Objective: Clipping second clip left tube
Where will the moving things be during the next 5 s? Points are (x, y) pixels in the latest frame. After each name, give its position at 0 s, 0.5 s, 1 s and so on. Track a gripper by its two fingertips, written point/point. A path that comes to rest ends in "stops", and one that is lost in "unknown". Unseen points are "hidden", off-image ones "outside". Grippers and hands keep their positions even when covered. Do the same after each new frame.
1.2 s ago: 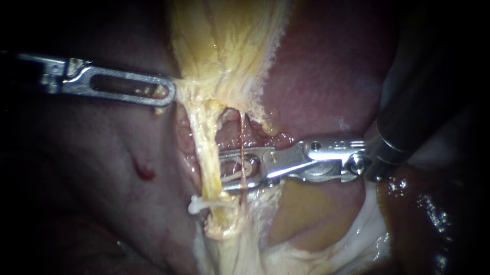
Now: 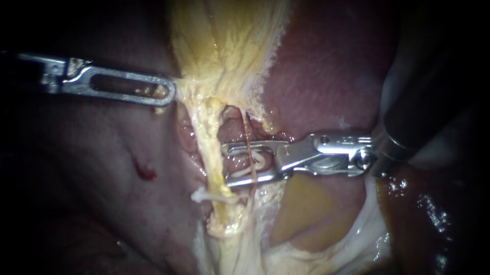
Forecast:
white V-shaped surgical clip: (245, 163) (260, 160) (277, 156) (284, 159) (288, 164) (292, 170) (274, 176) (259, 180) (252, 179) (251, 173) (246, 174)
right gripper: (220, 147)/(224, 184) (236, 144)/(237, 181) (253, 141)/(255, 178) (259, 144)/(260, 182) (261, 148)/(263, 188) (264, 152)/(266, 194) (246, 158)/(248, 202) (232, 161)/(234, 207) (225, 160)/(227, 205) (226, 155)/(228, 198) (221, 155)/(223, 198)

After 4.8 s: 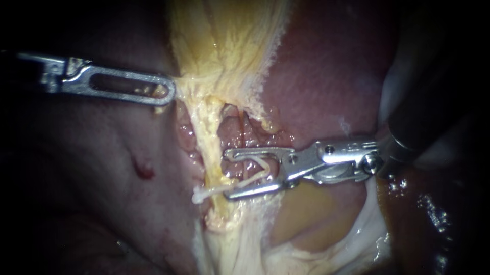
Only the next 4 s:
white V-shaped surgical clip: (249, 173) (243, 175) (227, 180) (214, 188) (205, 205) (200, 222) (200, 222) (199, 220) (198, 214)
white closed surgical clip: (214, 192) (214, 192) (213, 193) (209, 196) (204, 203) (199, 218) (200, 218) (201, 219) (203, 213)
yellowish tube (cystic duct): (211, 160) (211, 160) (211, 160) (207, 162) (202, 168) (198, 178) (200, 178) (200, 178) (203, 173)
right gripper: (224, 154)/(226, 197) (217, 157)/(220, 200) (203, 162)/(202, 205) (188, 170)/(188, 213) (176, 187)/(182, 231) (170, 205)/(176, 251) (170, 205)/(176, 249) (170, 210)/(173, 239) (169, 209)/(171, 224)

